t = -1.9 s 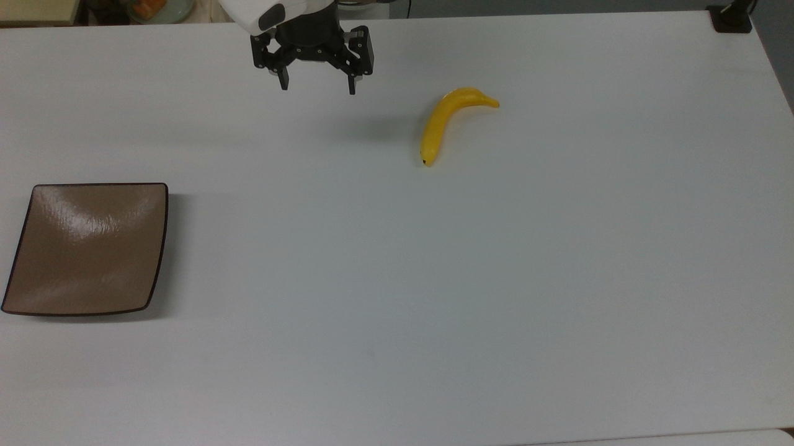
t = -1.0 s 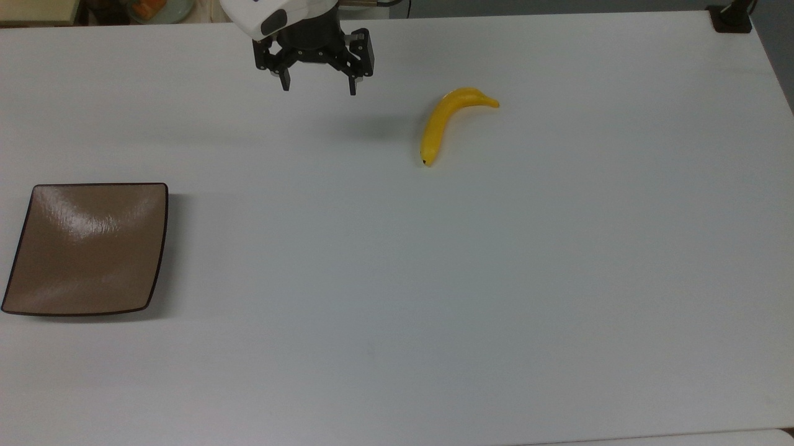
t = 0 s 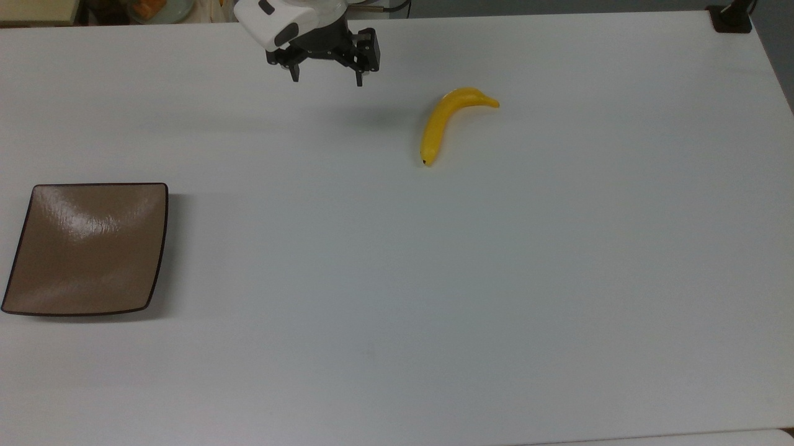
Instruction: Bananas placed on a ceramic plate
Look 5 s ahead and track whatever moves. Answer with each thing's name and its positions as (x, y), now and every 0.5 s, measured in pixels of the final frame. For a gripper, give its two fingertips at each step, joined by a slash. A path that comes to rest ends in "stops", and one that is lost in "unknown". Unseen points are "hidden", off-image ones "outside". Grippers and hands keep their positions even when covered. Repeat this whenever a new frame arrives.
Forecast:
yellow banana: (450, 119) (450, 119) (450, 119) (450, 119) (450, 119) (450, 119) (456, 117) (449, 124) (421, 138) (371, 149) (298, 152)
gripper: (298, 79)/(356, 82) (328, 72)/(382, 73) (380, 78)/(433, 82) (415, 103)/(465, 109) (422, 111)/(471, 116) (425, 118)/(463, 121) (437, 121)/(452, 122) (440, 128)/(456, 129) (413, 142)/(430, 144) (349, 158)/(367, 159) (277, 161)/(295, 163)

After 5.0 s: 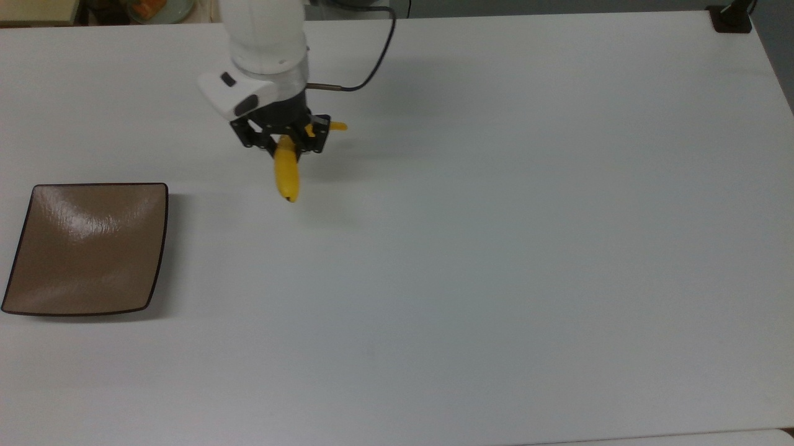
yellow banana: (300, 152) (229, 159) (166, 203) (123, 219) (120, 247) (117, 249) (101, 232) (108, 239) (102, 231) stops
gripper: (281, 161)/(300, 163) (206, 167)/(225, 169) (148, 210)/(168, 214) (102, 230)/(120, 236) (83, 221)/(134, 237) (76, 217)/(133, 235) (111, 173)/(167, 189) (153, 94)/(214, 105) (193, 72)/(260, 79) (234, 67)/(301, 70) (249, 62)/(315, 63)

